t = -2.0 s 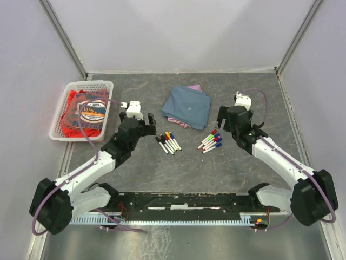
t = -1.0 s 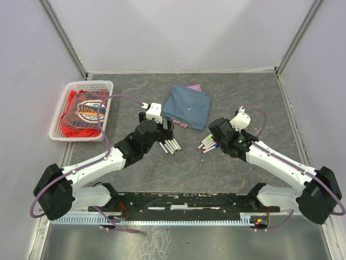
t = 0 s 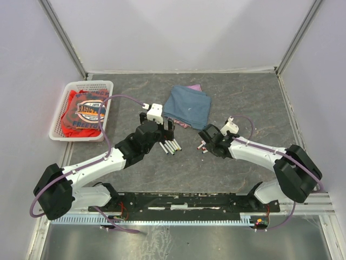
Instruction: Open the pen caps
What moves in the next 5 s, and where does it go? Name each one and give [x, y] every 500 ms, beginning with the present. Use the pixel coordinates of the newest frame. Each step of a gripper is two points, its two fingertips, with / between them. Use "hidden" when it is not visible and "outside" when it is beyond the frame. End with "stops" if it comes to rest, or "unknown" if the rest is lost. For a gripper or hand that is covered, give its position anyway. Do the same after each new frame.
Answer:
white marker with blue end: [212, 148] [212, 148] [212, 148] [212, 149] [210, 155] [194, 153] [189, 152] [186, 151] [184, 150] stops
white marker with red cap: [209, 136] hidden hidden [204, 131] stops
blue pen cap: hidden hidden hidden hidden hidden [193, 144] [188, 144] [185, 142] [183, 141] hidden hidden
robot's left gripper: [156, 122]/[173, 126] [156, 122]/[173, 126] [156, 122]/[173, 126] [155, 123]/[173, 127] [160, 127]/[177, 131] [178, 134]/[192, 137] [183, 137]/[194, 139] [184, 140]/[190, 140] [187, 139]/[188, 139] stops
robot's right gripper: [209, 146]/[213, 149] [209, 148]/[212, 150] [209, 148]/[211, 150] [209, 150]/[209, 150] [210, 157]/[210, 157] [194, 156]/[194, 156] [188, 155]/[188, 155] [186, 151]/[186, 151] [185, 151]/[185, 151] [183, 150]/[186, 150] [182, 151]/[182, 150]

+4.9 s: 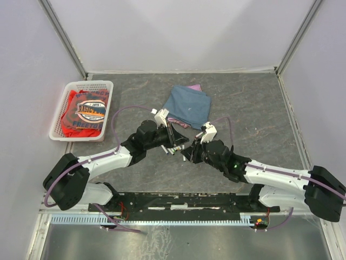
white marker with blue end: [183, 150] [183, 148] [185, 148] [189, 153] hidden [222, 145] stops
robot's left gripper: [188, 140]/[188, 140] [186, 136]/[187, 136] [185, 134]/[186, 134] [184, 120]/[184, 120] [167, 120]/[168, 120] [156, 127]/[158, 126] [153, 129]/[159, 127] [152, 129]/[160, 127] [151, 125]/[161, 122] stops
robot's right gripper: [182, 151]/[184, 150] [182, 149]/[182, 149] [182, 147]/[182, 147] [186, 156]/[186, 156] [203, 144]/[203, 144] [222, 145]/[222, 145] [222, 144]/[224, 145] [221, 141]/[226, 143] [215, 139]/[221, 140] [210, 139]/[216, 140] [209, 139]/[215, 141]

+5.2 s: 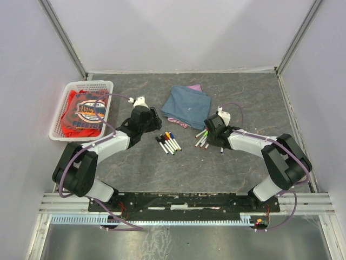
white marker with blue cap: [211, 141] [212, 143] [215, 143] [211, 142] [203, 142] [195, 142] [193, 142] [195, 142] [197, 141] [201, 143] [206, 148]
blue pen cap: hidden hidden [216, 134] [211, 134] [203, 135] [195, 135] [192, 135] [194, 134] hidden hidden hidden
robot's left gripper: [151, 124]/[160, 121] [151, 122]/[162, 120] [160, 124]/[170, 123] [180, 128]/[187, 126] [188, 136]/[195, 134] [191, 134]/[196, 133] [193, 133]/[194, 133] [197, 132]/[197, 132] [199, 129]/[200, 129] [199, 130]/[199, 130] [178, 121]/[179, 121]
robot's right gripper: [209, 140]/[213, 141] [210, 143]/[210, 143] [216, 145]/[216, 145] [207, 144]/[207, 144] [196, 146]/[196, 146] [191, 144]/[191, 144] [191, 143]/[191, 143] [189, 141]/[190, 141] [195, 139]/[195, 139] [195, 140]/[195, 140] [202, 144]/[202, 144]

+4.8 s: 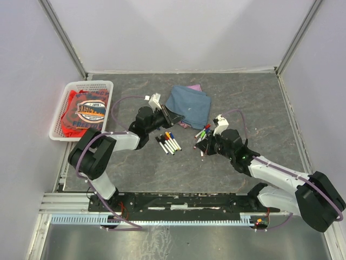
white marker with blue cap: [202, 152] [213, 144] [216, 147] [218, 149] [218, 149] [218, 149] [218, 149] [218, 149] [218, 149] hidden hidden
white marker with red cap: [205, 141] [205, 141] [205, 141] [205, 141] [205, 141] [205, 141] [204, 141] [202, 141] [199, 141] [195, 142] [192, 143]
robot's left gripper: [183, 118]/[184, 118] [161, 124]/[162, 124] [153, 132]/[154, 132] [150, 133]/[155, 132] [149, 134]/[155, 131] [148, 132]/[155, 130] [148, 131]/[154, 129] [151, 130]/[160, 127] [174, 132]/[181, 131] [186, 137]/[192, 136] [188, 136]/[190, 135]
robot's right gripper: [197, 145]/[197, 145] [211, 142]/[211, 142] [217, 145]/[217, 145] [215, 145]/[220, 146] [211, 138]/[216, 138] [205, 140]/[211, 140] [205, 141]/[209, 141] [209, 143]/[209, 143] [199, 140]/[199, 140] [189, 142]/[189, 142] [187, 142]/[187, 142]

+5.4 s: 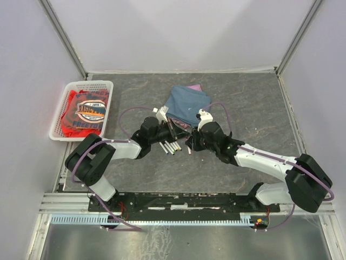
white marker with red cap: [188, 144] [190, 140] [193, 138] [191, 139] [189, 139] [191, 143] [201, 147] [209, 149] stops
robot's left gripper: [190, 135]/[190, 135] [189, 132]/[189, 132] [192, 127]/[192, 127] [190, 127]/[190, 127] [185, 125]/[185, 125] [183, 121]/[183, 121] [166, 112]/[166, 112] [150, 126]/[150, 126] [147, 132]/[149, 131] [146, 133]/[151, 130] [145, 129]/[152, 126]
robot's right gripper: [186, 142]/[188, 142] [187, 142]/[187, 142] [192, 138]/[192, 138] [189, 137]/[189, 137] [189, 135]/[189, 135] [188, 139]/[188, 139] [198, 148]/[198, 148] [210, 147]/[210, 147] [211, 148]/[213, 148] [212, 145]/[215, 145] [204, 137]/[208, 137]

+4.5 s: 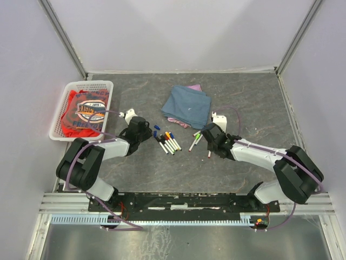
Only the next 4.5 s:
white marker with blue cap: [201, 136] [201, 136] [201, 136] [201, 136] [201, 136] [201, 136] hidden hidden [205, 140] [196, 142]
robot's left gripper: [146, 133]/[150, 130] [146, 129]/[152, 126] [148, 128]/[154, 125] [148, 128]/[154, 125] [148, 128]/[154, 125] [148, 128]/[154, 125] [148, 127]/[154, 124] [154, 126]/[160, 124] [172, 129]/[178, 127] [187, 135]/[192, 133]
robot's right gripper: [212, 144]/[215, 144] [203, 138]/[208, 138] [200, 139]/[204, 139] [199, 138]/[203, 139] [198, 137]/[202, 138] [197, 136]/[201, 137] [201, 139]/[204, 140] [207, 144]/[207, 144] [206, 144]/[206, 144] [195, 145]/[195, 145]

